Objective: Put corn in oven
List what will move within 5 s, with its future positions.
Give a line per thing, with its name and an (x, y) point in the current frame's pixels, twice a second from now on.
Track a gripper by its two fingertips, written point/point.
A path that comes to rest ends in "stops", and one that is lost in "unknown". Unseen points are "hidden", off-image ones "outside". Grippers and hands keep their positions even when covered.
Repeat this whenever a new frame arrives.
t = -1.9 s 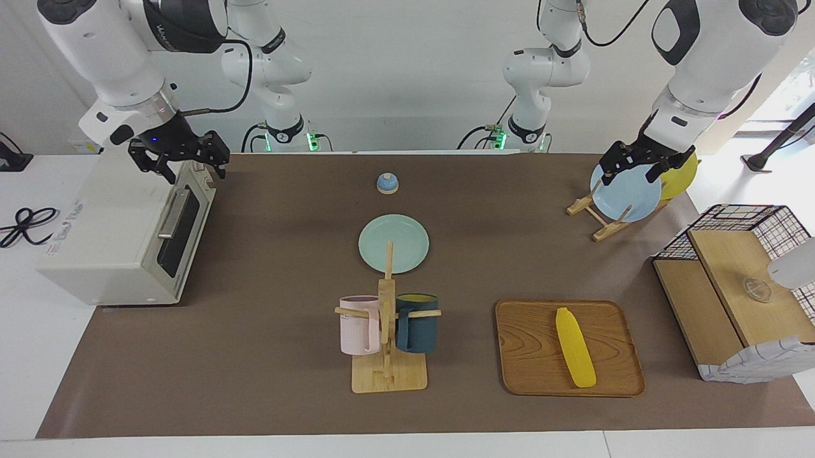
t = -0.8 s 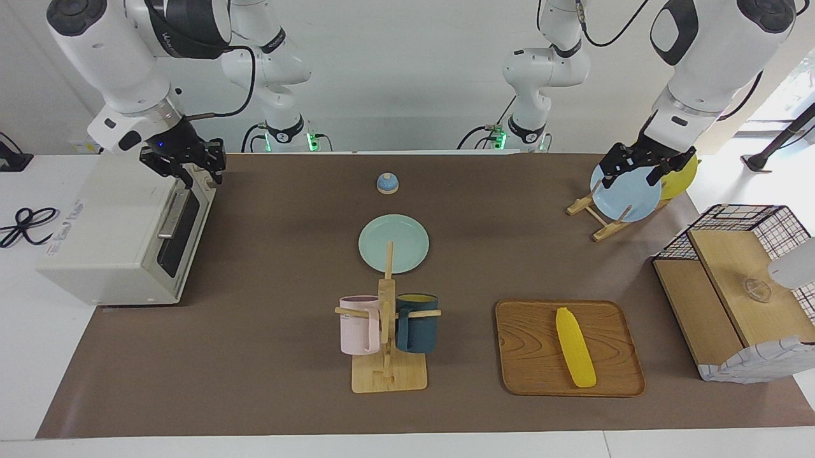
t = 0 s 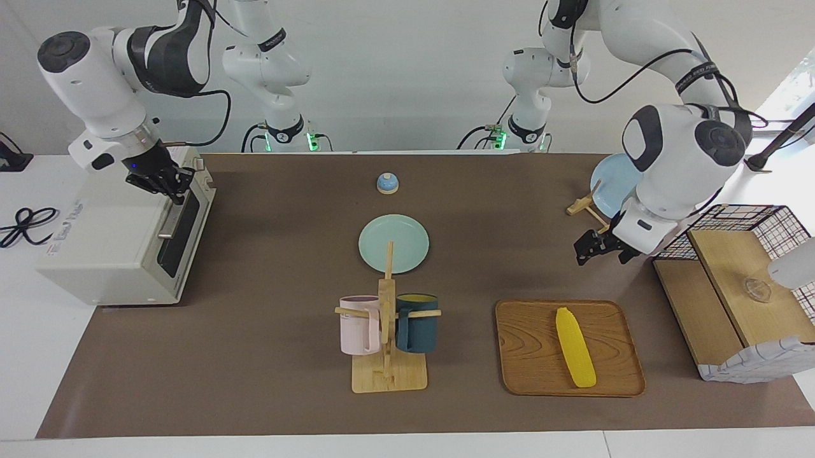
yellow corn cob: (576, 346) (576, 346) (576, 346) (576, 346) (571, 339) (536, 289) (483, 252) (429, 235) (401, 237) (392, 245) (387, 243)
toaster oven door with glass window: (183, 233) (183, 233) (183, 233) (184, 233) (192, 233) (201, 237) (210, 243) (218, 248) stops
robot's left gripper: (584, 260)/(623, 258) (571, 328)/(609, 326) (562, 351)/(598, 349) (562, 354)/(594, 352) (560, 354)/(581, 353) (529, 299)/(550, 295) (454, 236)/(475, 235) (401, 225)/(421, 225) (388, 241)/(407, 241) (380, 243)/(399, 244) (393, 234)/(426, 235)
robot's right gripper: (179, 202)/(180, 202) (174, 206)/(174, 206) (171, 209)/(172, 209) (175, 209)/(175, 209) (195, 213)/(195, 213) (225, 226)/(226, 225) (248, 245)/(248, 245) (258, 256)/(258, 256) (268, 261)/(268, 261) (280, 261)/(280, 261) (275, 261)/(299, 259)

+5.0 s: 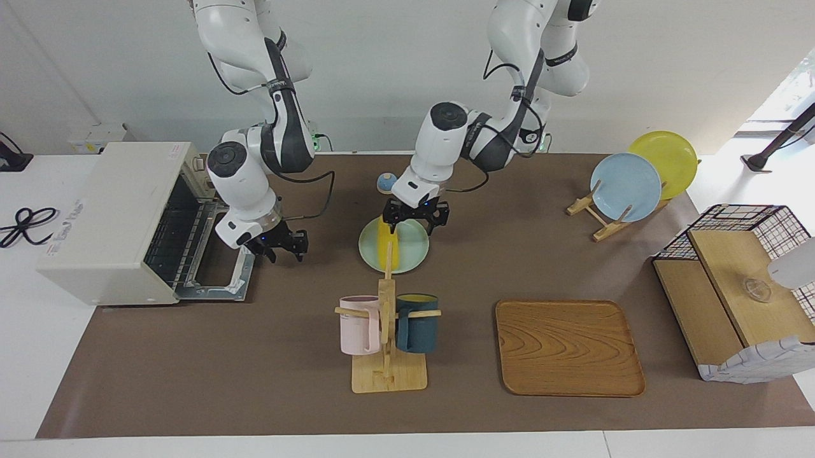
yellow corn cob: (387, 243) (387, 243) (387, 243) (387, 242) (377, 241) (344, 241) (265, 242) (206, 238) (186, 235) (172, 238) (170, 238)
light green plate: (393, 243) (393, 243) (393, 243) (393, 243) (384, 243) (352, 241) (275, 243) (216, 240) (194, 238) (176, 240) (173, 240)
robot's left gripper: (392, 234)/(426, 235) (465, 221)/(502, 221) (557, 213)/(597, 213) (585, 187)/(625, 187) (588, 176)/(628, 176) (596, 175)/(637, 174) (596, 190)/(636, 189) (600, 171)/(642, 170) stops
robot's right gripper: (275, 261)/(299, 260) (337, 242)/(370, 240) (422, 246)/(452, 246) (419, 251)/(441, 251) (425, 248)/(427, 248) (394, 238)/(395, 239) (306, 248)/(307, 248) (252, 233)/(253, 233) (234, 232)/(236, 232) (214, 235)/(215, 235) (207, 236)/(212, 236)

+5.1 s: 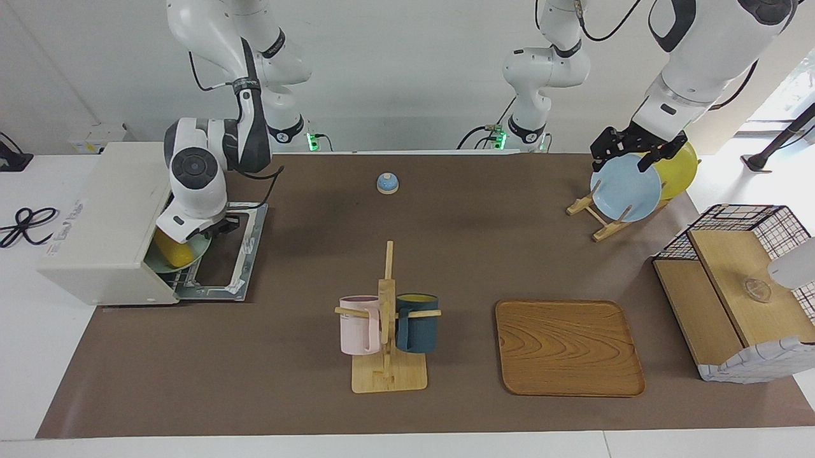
toaster oven door with glass window: (222, 251) (222, 251) (222, 251) (222, 251) (221, 250) (216, 246) (193, 236) (184, 233) stops
robot's right gripper: (207, 236)/(213, 236) (208, 235)/(233, 234) (258, 248)/(259, 248) (270, 255)/(271, 255) (260, 254)/(260, 254) (251, 245)/(252, 245) (201, 218)/(202, 218) (175, 209)/(176, 209) (170, 192)/(175, 192) (171, 175)/(204, 172) (168, 171)/(213, 164)

